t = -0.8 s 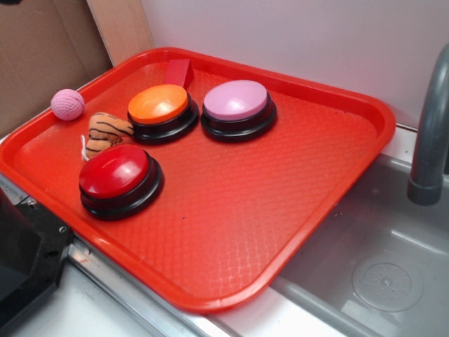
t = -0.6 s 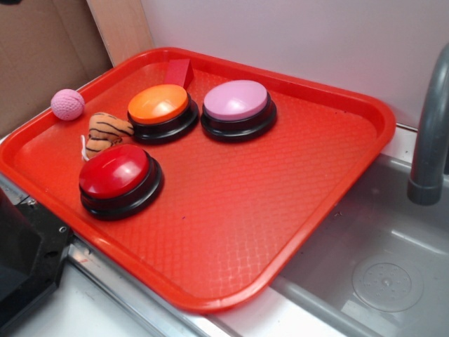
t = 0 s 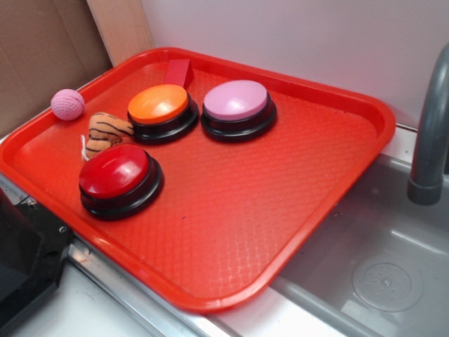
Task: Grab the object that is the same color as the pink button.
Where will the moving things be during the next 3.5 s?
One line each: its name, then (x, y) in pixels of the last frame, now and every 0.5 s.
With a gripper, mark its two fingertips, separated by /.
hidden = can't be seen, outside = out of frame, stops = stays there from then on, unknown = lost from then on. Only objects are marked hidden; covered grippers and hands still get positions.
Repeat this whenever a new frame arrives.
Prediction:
pink dimpled ball: (68, 105) (68, 105) (68, 105) (68, 105) (71, 105) (71, 104) (74, 69) (93, 60)
robot's right gripper: outside/(15, 1) (7, 19)/outside (19, 53)/(66, 28) (24, 93)/(67, 72) (36, 105)/(73, 87) (50, 100)/(74, 89) (59, 54)/(81, 46) (81, 56)/(99, 53)

